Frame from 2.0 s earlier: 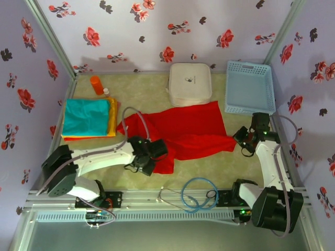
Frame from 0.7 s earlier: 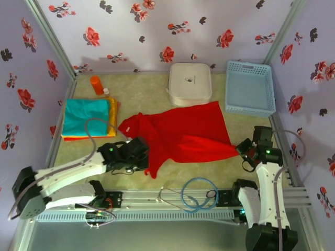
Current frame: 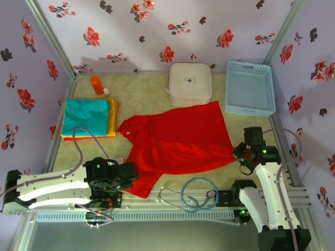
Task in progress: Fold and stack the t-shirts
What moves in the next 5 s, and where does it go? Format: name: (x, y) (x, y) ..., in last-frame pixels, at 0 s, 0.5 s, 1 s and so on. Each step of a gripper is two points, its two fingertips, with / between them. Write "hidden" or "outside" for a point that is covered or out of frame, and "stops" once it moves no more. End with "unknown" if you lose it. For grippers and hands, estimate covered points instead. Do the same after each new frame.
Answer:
red t-shirt: (177, 145) (178, 146) (178, 147) (178, 147) (178, 147) (178, 147) (178, 151) stops
robot's left gripper: (116, 171)/(123, 170) (99, 158)/(111, 156) (107, 132)/(120, 133) (117, 113)/(130, 117) (140, 108)/(147, 116) (143, 109)/(144, 110) (153, 122)/(153, 123) (153, 134)/(153, 134) (152, 135)/(152, 135) (151, 134)/(151, 134) (145, 127)/(145, 128)
robot's right gripper: (239, 156)/(240, 156) (232, 144)/(245, 155) (226, 127)/(240, 135) (216, 116)/(229, 123) (216, 117)/(228, 124) (217, 120)/(228, 127) (214, 115)/(223, 122) (212, 116)/(220, 122) (209, 109)/(216, 114) (210, 110)/(210, 110) (217, 101)/(217, 101)

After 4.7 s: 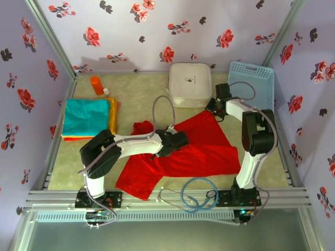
red t-shirt: (178, 153) (178, 154) (178, 155) (177, 156) (177, 156) (177, 156) (177, 156) (177, 156) (177, 155) (184, 145) (178, 134)
robot's left gripper: (150, 131)/(150, 131) (141, 126)/(143, 128) (121, 120)/(132, 125) (129, 116)/(138, 121) (140, 120)/(146, 125) (142, 120)/(147, 125) (145, 119)/(150, 123) (144, 121)/(148, 124) (143, 121)/(143, 121) (117, 85)/(117, 85) (95, 69)/(95, 69)
robot's right gripper: (211, 109)/(211, 109) (221, 102)/(221, 102) (228, 124)/(228, 124) (229, 137)/(229, 137) (229, 138)/(229, 138) (229, 138)/(229, 138) (229, 139)/(229, 139) (229, 139)/(229, 139) (230, 135)/(230, 135) (237, 97)/(237, 97) (236, 87)/(236, 87)

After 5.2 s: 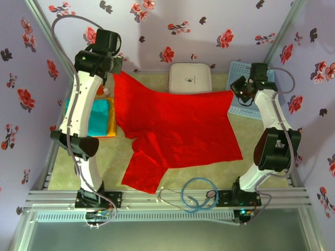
robot's left gripper: (93, 63)/(93, 63) (106, 58)/(106, 58) (108, 62)/(117, 66) (97, 81)/(111, 85) (96, 142)/(111, 143) (100, 170)/(111, 169) (109, 174)/(118, 172) (110, 174)/(117, 173) (110, 174)/(114, 173) (114, 170)/(116, 170) (120, 162)/(120, 162)
robot's right gripper: (234, 89)/(234, 89) (230, 86)/(230, 86) (226, 71)/(233, 80) (223, 90)/(237, 102) (228, 132)/(242, 145) (231, 150)/(241, 161) (231, 156)/(241, 167) (234, 155)/(243, 166) (235, 156)/(242, 164) (239, 160)/(240, 161) (236, 156)/(236, 156)

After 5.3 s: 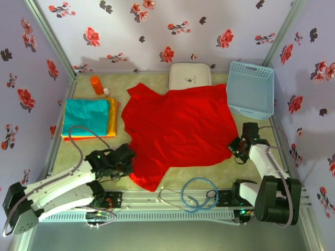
red t-shirt: (178, 130) (168, 112) (157, 101) (160, 127) (169, 141) (168, 114) (165, 83) (168, 106) (171, 128) (172, 145) (172, 146)
robot's left gripper: (118, 160)/(118, 160) (95, 114)/(95, 114) (56, 83)/(56, 83) (14, 89)/(14, 89) (25, 70)/(25, 70) (69, 37)/(69, 37) (36, 29)/(36, 29) outside (66, 56)/(66, 56) (94, 83)/(94, 83) (98, 91)/(98, 91)
robot's right gripper: (233, 150)/(233, 150) (243, 108)/(243, 108) (251, 83)/(251, 83) (267, 89)/(267, 89) (266, 85)/(266, 85) (259, 68)/(259, 68) (280, 64)/(280, 64) (295, 80)/(295, 80) (254, 97)/(254, 97) (230, 108)/(230, 108) (226, 106)/(226, 106)

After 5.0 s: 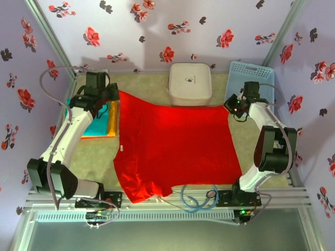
red t-shirt: (172, 146) (174, 153) (175, 154) (175, 155) (175, 155) (175, 155) (175, 155) (176, 154) (178, 153) (178, 153) (177, 149)
robot's left gripper: (98, 91)/(98, 91) (98, 118)/(98, 118) (99, 134)/(99, 134) (99, 146)/(100, 145) (94, 137)/(102, 135) (103, 122)/(111, 122) (109, 119)/(113, 119) (111, 119)/(111, 119) (108, 117)/(113, 117) (110, 118)/(118, 118) (117, 120)/(117, 120)
robot's right gripper: (226, 106)/(226, 106) (229, 119)/(229, 119) (230, 130)/(230, 130) (228, 138)/(229, 139) (227, 125)/(237, 131) (219, 126)/(227, 131) (221, 124)/(227, 128) (224, 124)/(231, 128) (227, 123)/(235, 129) (228, 121)/(236, 126) (220, 123)/(227, 128)

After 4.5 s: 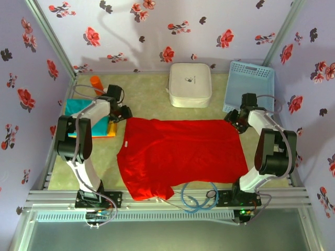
red t-shirt: (178, 153) (177, 149) (175, 144) (174, 143) (174, 143) (174, 143) (174, 143) (174, 143) (175, 143) stops
robot's left gripper: (110, 118)/(118, 118) (117, 120)/(117, 120) (113, 109)/(113, 109) (101, 113)/(112, 113) (98, 147)/(110, 145) (112, 167)/(121, 164) (121, 173)/(130, 172) (125, 173)/(130, 172) (129, 164)/(129, 164) (119, 148)/(119, 148) (122, 134)/(122, 134)
robot's right gripper: (228, 120)/(236, 126) (220, 123)/(227, 128) (218, 118)/(225, 123) (216, 111)/(229, 118) (225, 134)/(241, 145) (227, 147)/(242, 160) (229, 152)/(242, 164) (231, 160)/(241, 171) (231, 160)/(241, 171) (231, 160)/(241, 171) (228, 161)/(237, 172)

